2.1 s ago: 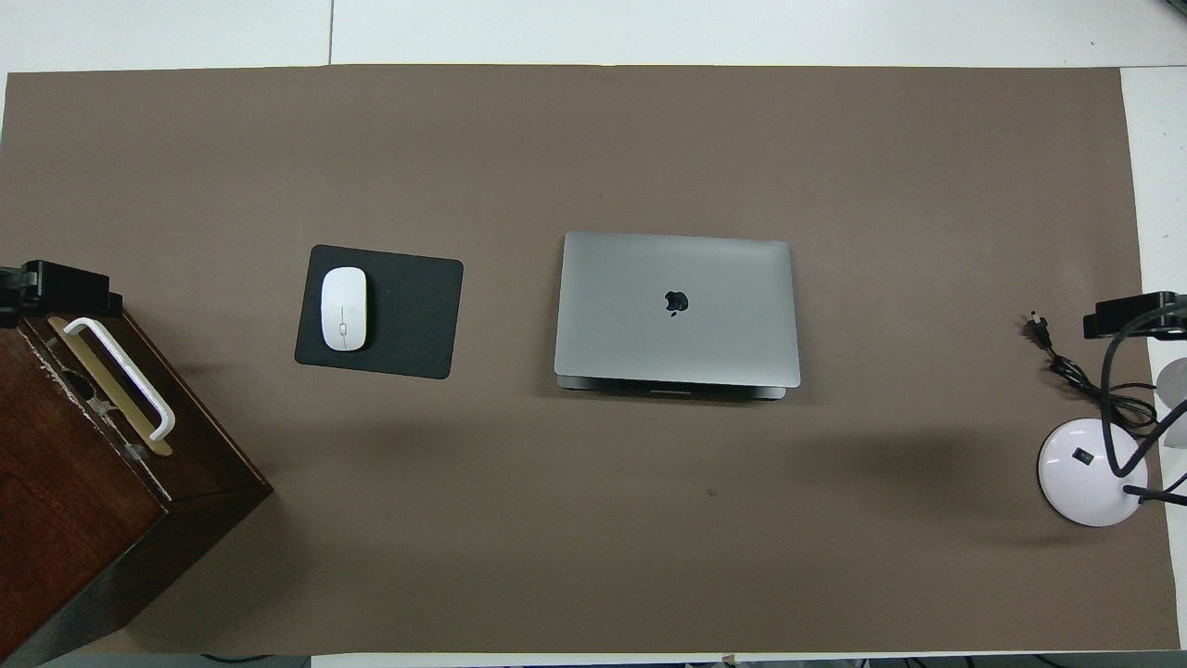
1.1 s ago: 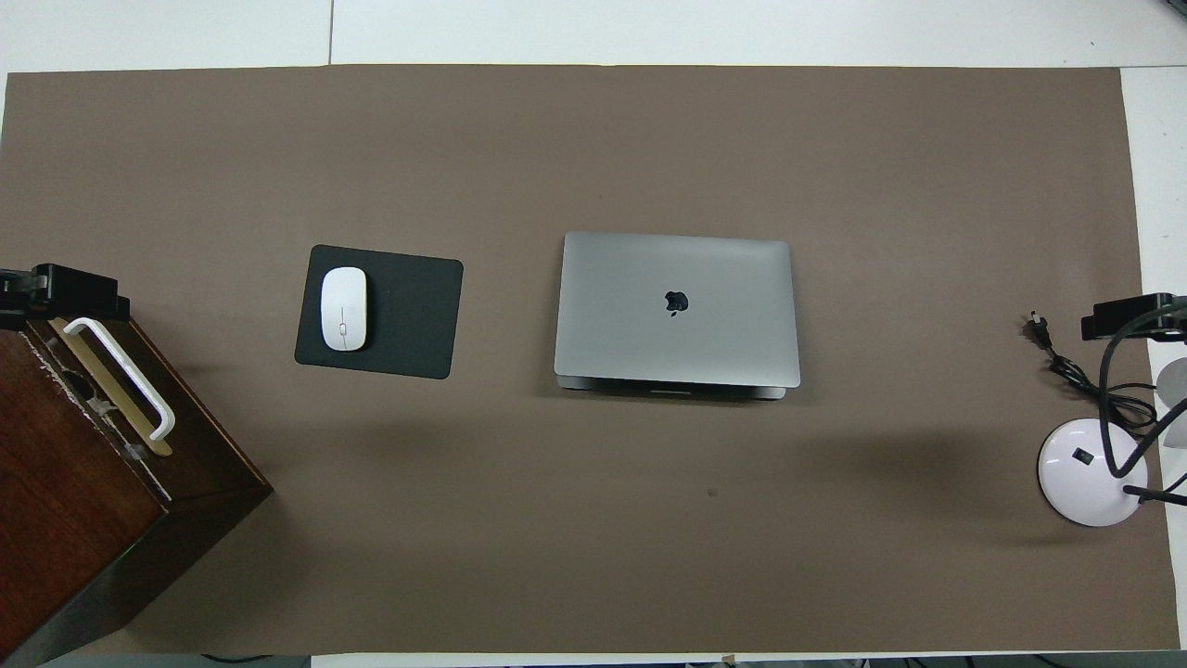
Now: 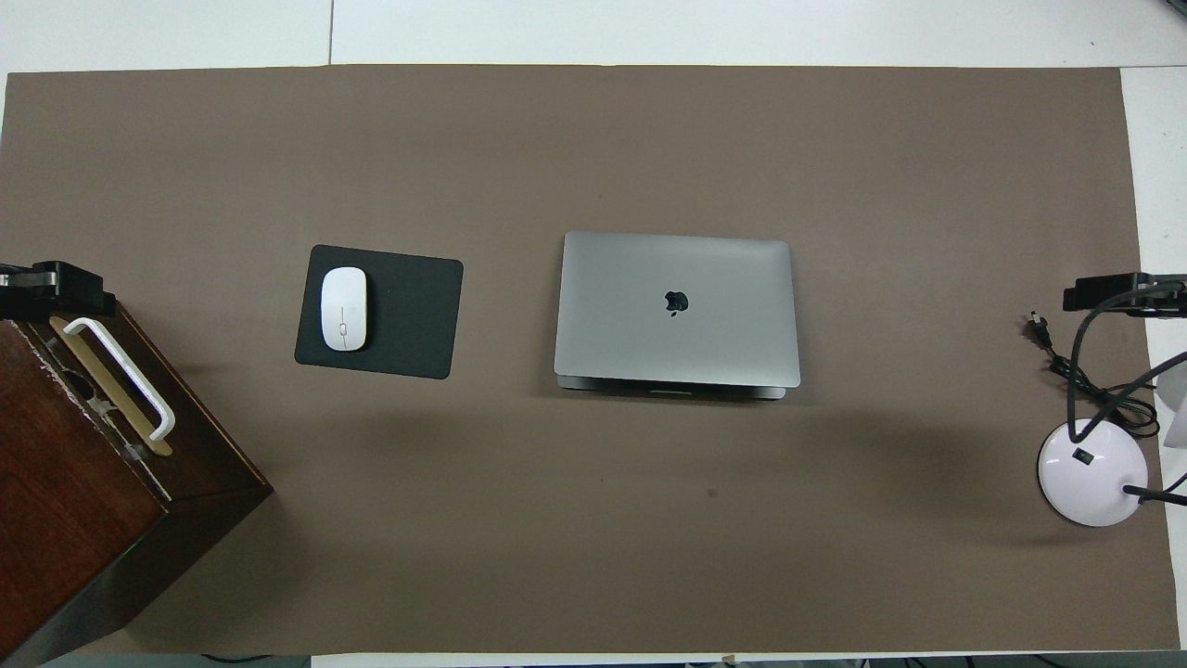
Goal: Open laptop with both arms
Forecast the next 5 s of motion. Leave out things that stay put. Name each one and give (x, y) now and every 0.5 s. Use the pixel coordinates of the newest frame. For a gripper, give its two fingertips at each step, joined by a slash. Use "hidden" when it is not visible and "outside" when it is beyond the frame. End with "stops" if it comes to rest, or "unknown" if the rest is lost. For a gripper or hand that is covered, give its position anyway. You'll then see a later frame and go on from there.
robot's left gripper: (104, 303)/(35, 310) (74, 305)/(73, 306) (94, 289)/(93, 290) (203, 296)/(202, 296) (318, 314)/(318, 314) (404, 337)/(404, 337) (472, 357)/(471, 357) (506, 369)/(506, 369) (524, 380)/(524, 380) (531, 386)/(530, 386) (543, 377)/(542, 377)
robot's right gripper: (1163, 304)/(1072, 298) (968, 281)/(901, 257) (811, 317)/(759, 279) (735, 350)/(695, 308) (688, 380)/(653, 341) (680, 399)/(646, 359) (679, 403)/(645, 362) (688, 402)/(652, 364) (691, 402)/(652, 366) (691, 410)/(650, 375) (688, 411)/(646, 375)

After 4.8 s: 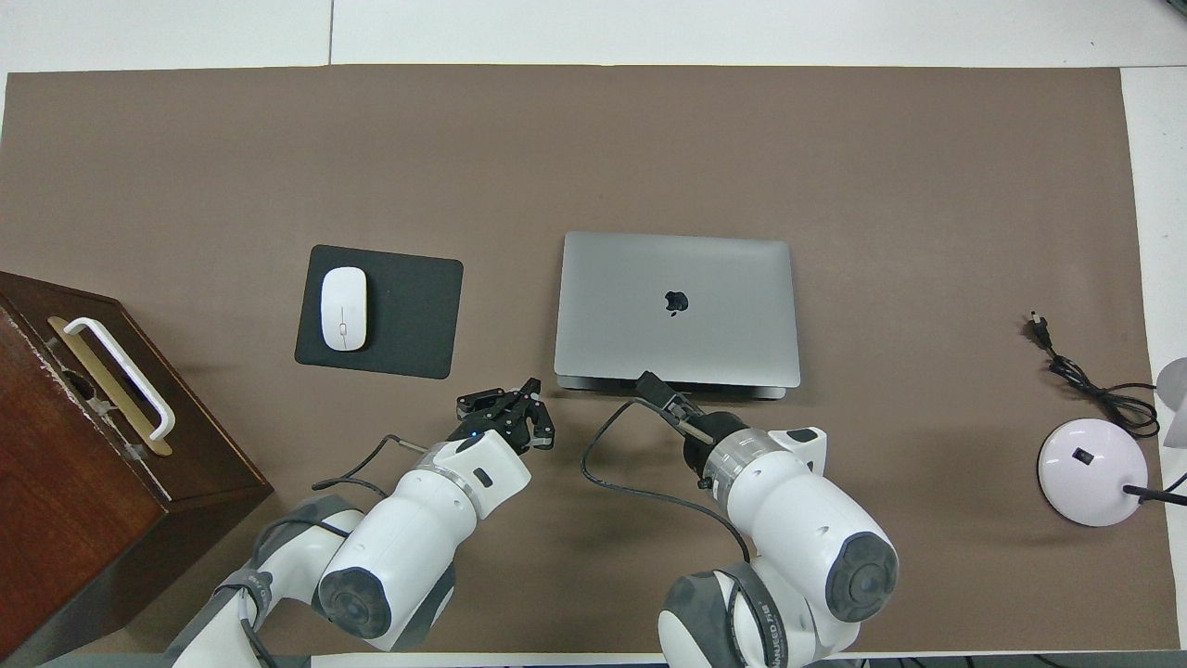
robot's left gripper: (536, 381)/(536, 380) (559, 386)/(558, 385) (560, 382)/(559, 382) (568, 373)/(567, 373) (573, 368)/(572, 368) stops
robot's right gripper: (687, 413)/(644, 378) (697, 404)/(656, 366) (708, 385)/(669, 345) (706, 379)/(667, 339) (705, 378)/(666, 338) (705, 378)/(666, 338) (704, 377)/(666, 337) (698, 369)/(659, 328) (694, 364)/(655, 323) (690, 360)/(651, 318) (687, 345)/(648, 301)

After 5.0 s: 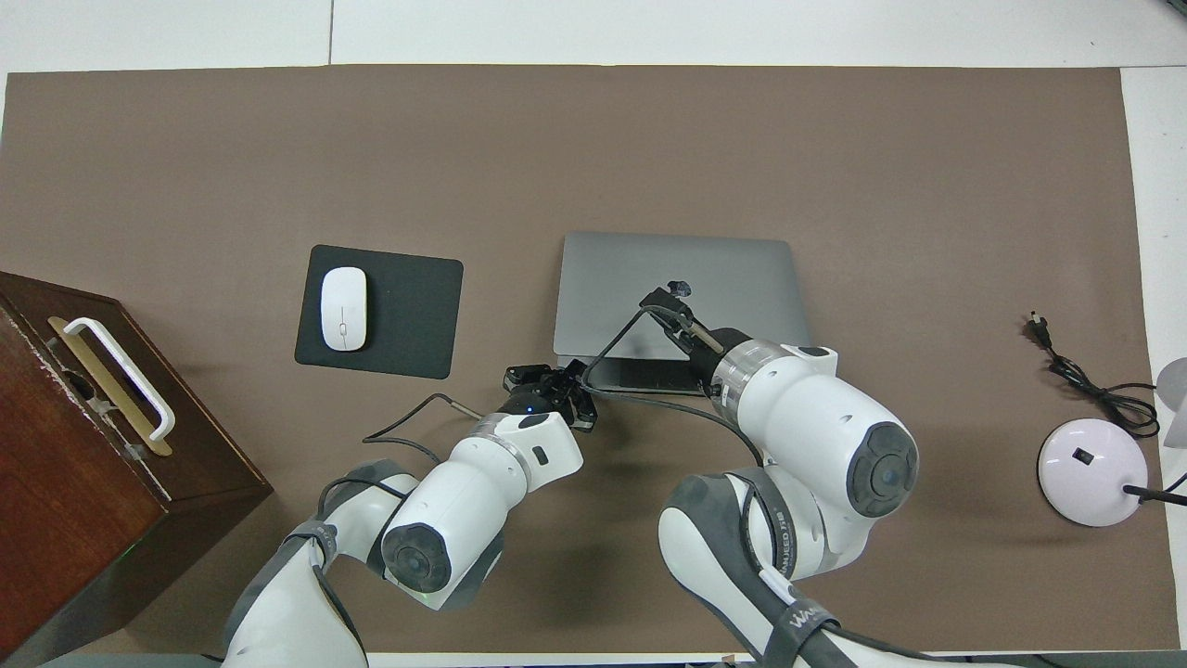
robot's right gripper: (687, 346)/(648, 301) (693, 325)/(652, 279) (696, 301)/(655, 252) (699, 279)/(656, 231) (703, 265)/(657, 217) (704, 269)/(657, 222) (719, 266)/(670, 219) (728, 259)/(677, 209) (754, 243)/(698, 194) (768, 234)/(710, 186) (779, 220)/(721, 171)

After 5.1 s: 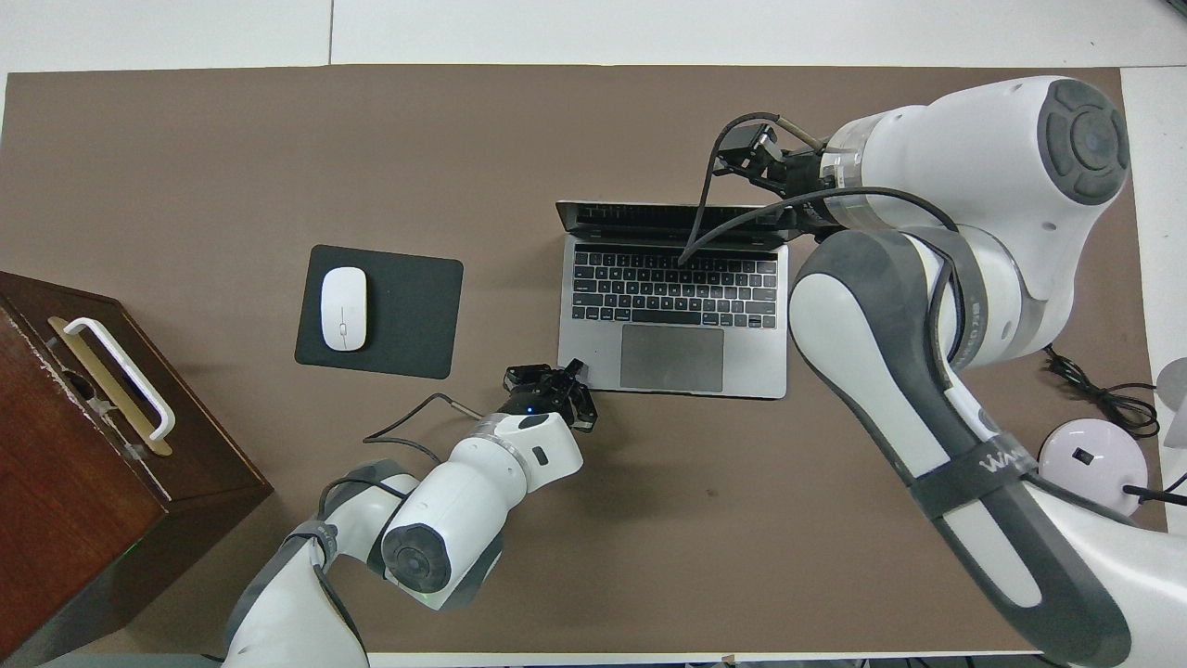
robot's left gripper: (578, 361)/(578, 361) (578, 361)/(578, 361) (578, 361)/(578, 361) (578, 361)/(578, 361) (580, 353)/(579, 353) (553, 347)/(553, 346) (495, 354)/(494, 354) (372, 352)/(371, 352) (270, 330)/(218, 334) (103, 292)/outside (26, 257)/outside
robot's right gripper: (779, 214)/(721, 165) (788, 195)/(732, 146) (796, 196)/(737, 148) (835, 214)/(770, 177) (954, 240)/(876, 216) (1156, 251)/(1061, 241) outside/(1165, 262) outside/(1130, 283) outside/(1092, 277) (1178, 281)/(1079, 277) (1177, 281)/(1078, 277)

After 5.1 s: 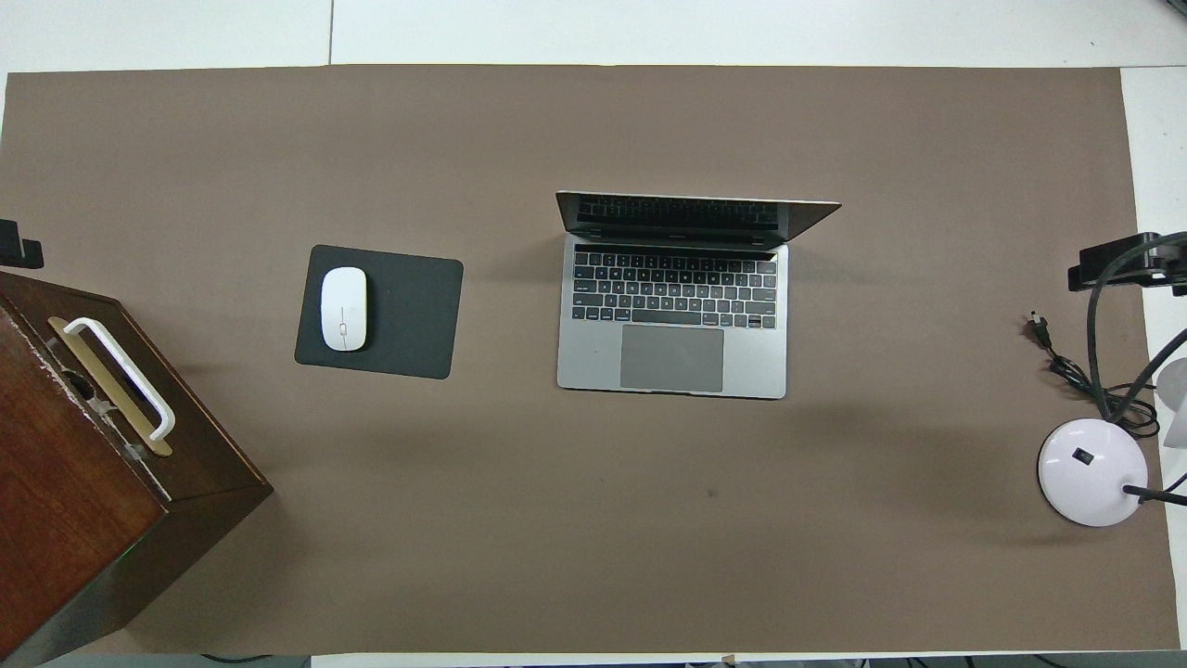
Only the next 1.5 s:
robot's left gripper: (25, 253)/outside (83, 252)/outside (103, 284)/(3, 296) (97, 284)/outside

